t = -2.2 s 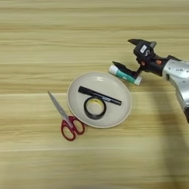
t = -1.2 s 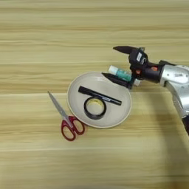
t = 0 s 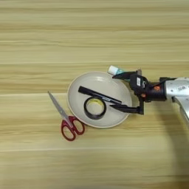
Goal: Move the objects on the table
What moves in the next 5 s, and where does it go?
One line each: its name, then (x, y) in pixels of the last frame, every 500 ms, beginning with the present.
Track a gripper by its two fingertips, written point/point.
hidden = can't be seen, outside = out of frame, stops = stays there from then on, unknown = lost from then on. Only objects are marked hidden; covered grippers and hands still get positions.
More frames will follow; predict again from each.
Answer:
black marker pen: (100, 96) (100, 96) (101, 95) (101, 95) (100, 96) (100, 96) (100, 92) (106, 82) (116, 71) (127, 60) (138, 62)
robot gripper: (112, 78)/(110, 105) (113, 81)/(111, 109) (111, 84)/(109, 110) (107, 88)/(106, 108) (105, 93)/(105, 105) (105, 95)/(105, 100) (105, 90)/(105, 96) (110, 82)/(110, 87) (121, 72)/(120, 77) (133, 62)/(131, 66) (143, 63)/(141, 67)

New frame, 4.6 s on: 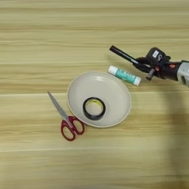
black marker pen: (129, 58) (140, 63) (142, 69) (142, 72) stops
robot gripper: (135, 60)/(133, 64) (146, 64)/(143, 68) (148, 70)/(145, 75) (148, 73)/(146, 78) (148, 74)/(146, 79) (148, 74)/(145, 79) (150, 72)/(144, 80) (153, 66)/(141, 82) (156, 63)/(140, 81) (159, 54)/(143, 74) (157, 40)/(141, 61)

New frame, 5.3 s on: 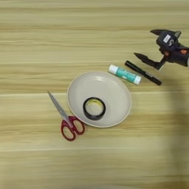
robot gripper: (150, 31)/(134, 53) (135, 30)/(121, 55) (119, 47)/(111, 75) (108, 61)/(104, 91) (98, 76)/(97, 105) (96, 87)/(96, 116) (96, 91)/(96, 120) (94, 92)/(95, 120) (93, 92)/(94, 120) (92, 94)/(94, 120) (92, 96)/(94, 119)

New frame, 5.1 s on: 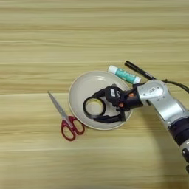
black tape roll: (94, 108) (96, 105) (103, 95) (114, 78) (128, 76) (141, 74) (150, 75) (150, 83) (151, 91) (150, 96) (149, 96)
robot gripper: (92, 97)/(94, 119) (93, 94)/(95, 116) (101, 84)/(101, 106) (113, 67)/(111, 88) (128, 66)/(124, 86) (142, 64)/(137, 84) (151, 66)/(145, 85) (152, 73)/(146, 93) (152, 80)/(147, 100) (151, 86)/(145, 105) (150, 86)/(145, 106)

